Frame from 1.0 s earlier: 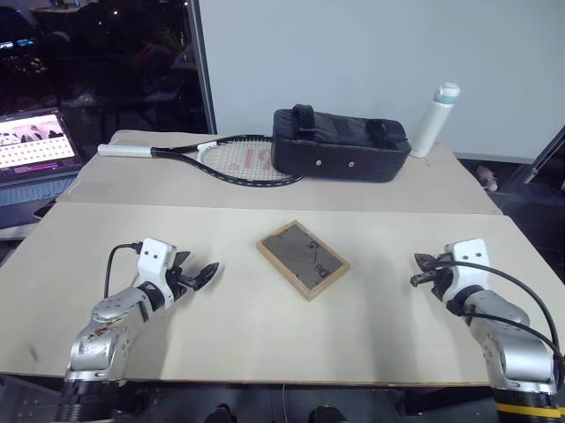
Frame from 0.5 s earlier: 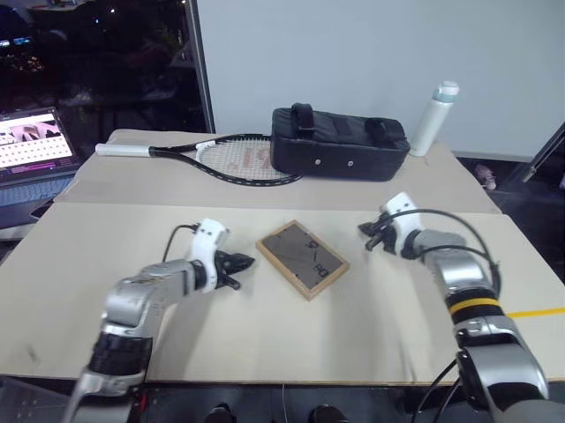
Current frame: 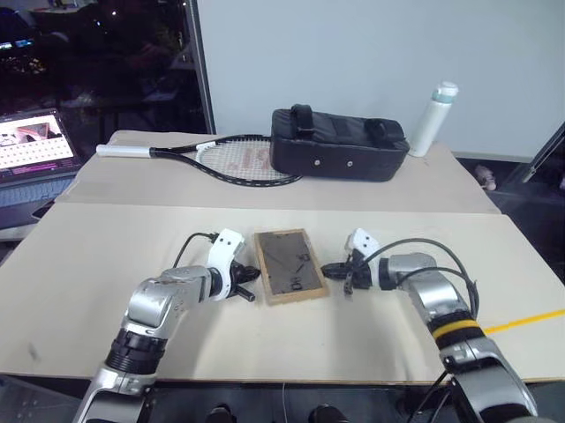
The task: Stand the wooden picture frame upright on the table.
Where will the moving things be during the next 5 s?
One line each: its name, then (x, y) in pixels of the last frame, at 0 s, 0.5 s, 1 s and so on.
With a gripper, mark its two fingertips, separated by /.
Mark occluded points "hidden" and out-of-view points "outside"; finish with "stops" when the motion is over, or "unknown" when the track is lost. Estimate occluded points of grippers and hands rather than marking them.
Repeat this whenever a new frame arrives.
wooden picture frame: (290, 266) (280, 274) (285, 275) (290, 276) (279, 266) (296, 244) (313, 238) (310, 240) (307, 241) (310, 230) (343, 176)
left gripper: (261, 272)/(260, 271) (217, 273)/(215, 271) (255, 282)/(249, 285) (293, 291)/(284, 298) (284, 293)/(277, 301) (301, 277)/(292, 282) (314, 269)/(297, 282) (309, 268)/(291, 283) (303, 268)/(286, 285) (291, 260)/(277, 275) (256, 251)/(246, 241)
right gripper: (320, 270)/(322, 267) (322, 285)/(324, 283) (321, 289)/(323, 287) (320, 294)/(321, 292) (325, 275)/(327, 272) (299, 255)/(308, 231) (301, 256)/(303, 230) (310, 233)/(310, 230) (319, 210)/(317, 229) (326, 206)/(326, 222) (341, 205)/(351, 203)

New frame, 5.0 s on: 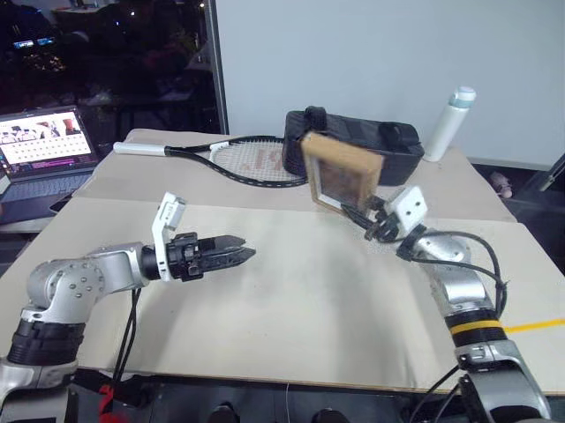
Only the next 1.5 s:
wooden picture frame: (343, 176) (354, 211) (350, 221) (350, 221)
left gripper: (256, 251)/(246, 241) (257, 248)/(239, 232) (255, 261)/(235, 241) (251, 278)/(230, 259)
right gripper: (341, 205)/(351, 203) (338, 235)/(348, 231) (336, 255)/(349, 249) (358, 293)/(380, 279)

